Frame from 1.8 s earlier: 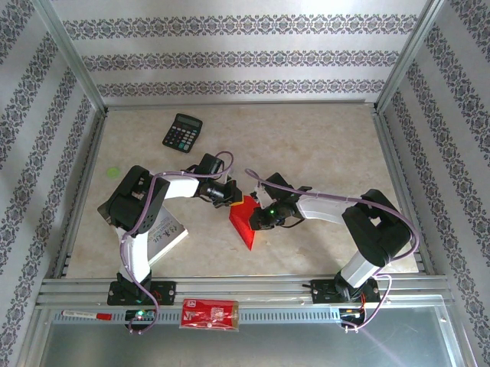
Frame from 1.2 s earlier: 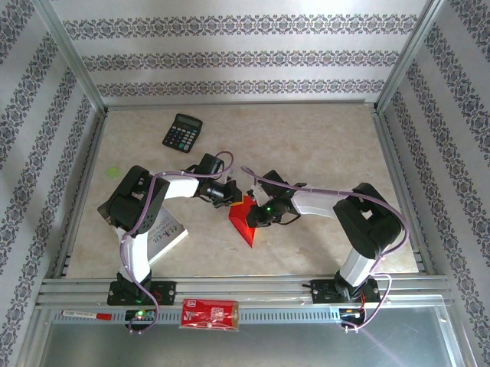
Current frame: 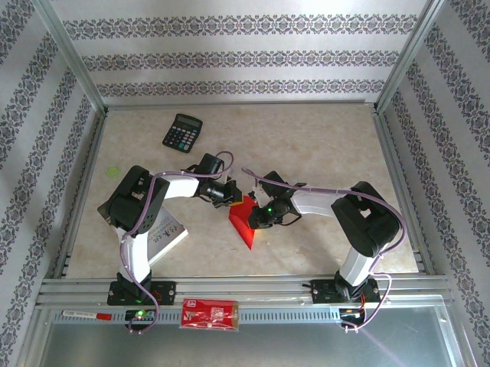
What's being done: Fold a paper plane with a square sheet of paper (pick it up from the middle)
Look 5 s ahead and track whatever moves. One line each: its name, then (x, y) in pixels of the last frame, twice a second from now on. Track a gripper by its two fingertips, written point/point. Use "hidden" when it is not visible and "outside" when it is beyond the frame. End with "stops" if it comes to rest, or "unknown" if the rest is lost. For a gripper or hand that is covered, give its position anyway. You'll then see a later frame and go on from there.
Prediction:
robot's left gripper: (242, 202)/(242, 202) (242, 202)/(242, 202) (242, 202)/(242, 202) (242, 202)/(242, 202) (239, 201)/(242, 200) (229, 207)/(229, 207) (249, 240)/(249, 240) (250, 246)/(250, 246) stops

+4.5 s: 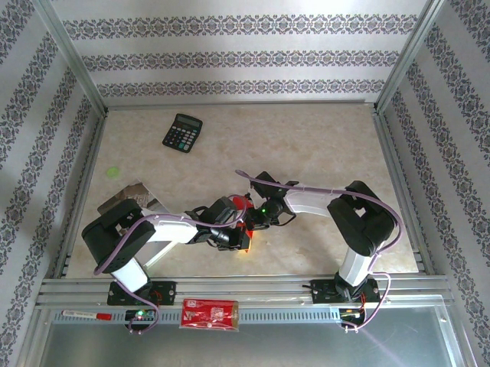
robot's left gripper: (250, 248)/(250, 248) (250, 248)/(250, 248) (249, 248)/(249, 248) (241, 230)/(242, 230) (240, 232)/(240, 232) (238, 235)/(238, 235) (238, 234)/(238, 234) (242, 243)/(242, 243) (245, 244)/(245, 244) (246, 247)/(246, 246) (247, 250)/(247, 250)

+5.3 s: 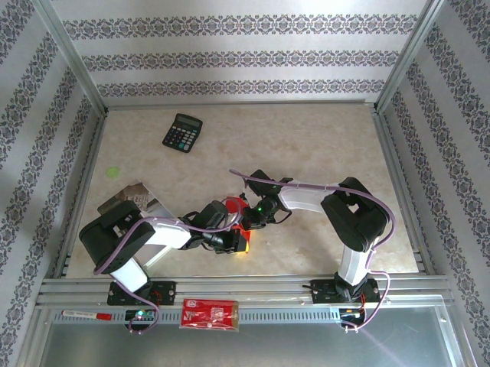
robot's left gripper: (248, 250)/(248, 250) (248, 250)/(248, 250) (240, 238)/(241, 238) stops
robot's right gripper: (245, 230)/(245, 230) (245, 230)/(245, 230) (245, 230)/(245, 230) (245, 230)/(245, 230) (245, 230)/(246, 230) (252, 227)/(254, 226) (240, 246)/(240, 246) stops

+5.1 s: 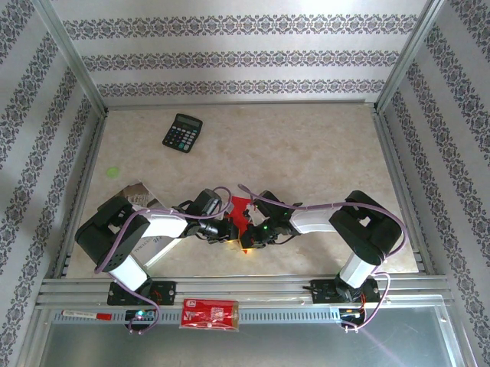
robot's left gripper: (239, 238)/(239, 238) (239, 230)/(241, 230) (239, 234)/(239, 234) (236, 230)/(236, 230) (234, 226)/(234, 226) (229, 216)/(229, 216) (227, 212)/(228, 212) (233, 226)/(234, 226) (220, 215)/(222, 214) (213, 220)/(222, 214) (222, 223)/(231, 218)
robot's right gripper: (242, 248)/(242, 248) (242, 248)/(242, 248) (242, 248)/(242, 248) (242, 248)/(242, 248) (242, 248)/(242, 248) (242, 248)/(242, 248) (243, 247)/(243, 247) (243, 247)/(243, 247) (243, 247)/(243, 247) (249, 229)/(252, 229) (255, 226)/(257, 227)

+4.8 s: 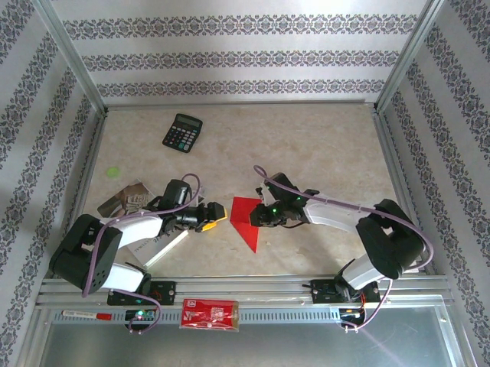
robot's left gripper: (217, 223)/(227, 216) (228, 221)/(235, 217) (228, 221)/(235, 218) (231, 222)/(237, 219) (234, 219)/(240, 216) (233, 218)/(239, 214) (235, 213)/(241, 210) (237, 213)/(242, 210) (239, 215)/(245, 213) (241, 216)/(247, 213) (248, 204)/(249, 203)
robot's right gripper: (251, 223)/(254, 223) (258, 226)/(259, 226) (259, 227)/(259, 227) (259, 227)/(259, 227) (260, 227)/(260, 227) (260, 227)/(260, 227) (260, 227)/(260, 227) (260, 227)/(260, 227) (264, 225)/(264, 225) (266, 223)/(266, 223) (270, 221)/(270, 221)

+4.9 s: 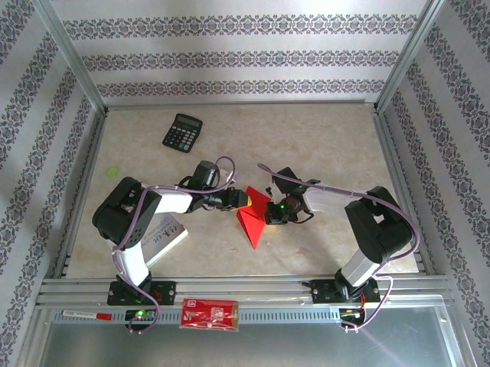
red folded paper: (254, 214) (247, 215) (240, 220) stops
robot's left gripper: (247, 205)/(251, 204) (239, 206)/(239, 206) (232, 214)/(232, 214) stops
robot's right gripper: (268, 222)/(268, 222) (264, 212)/(268, 212) (236, 227)/(246, 223) (236, 233)/(248, 228) (238, 229)/(246, 226) (237, 228)/(245, 225) (237, 228)/(245, 225) stops

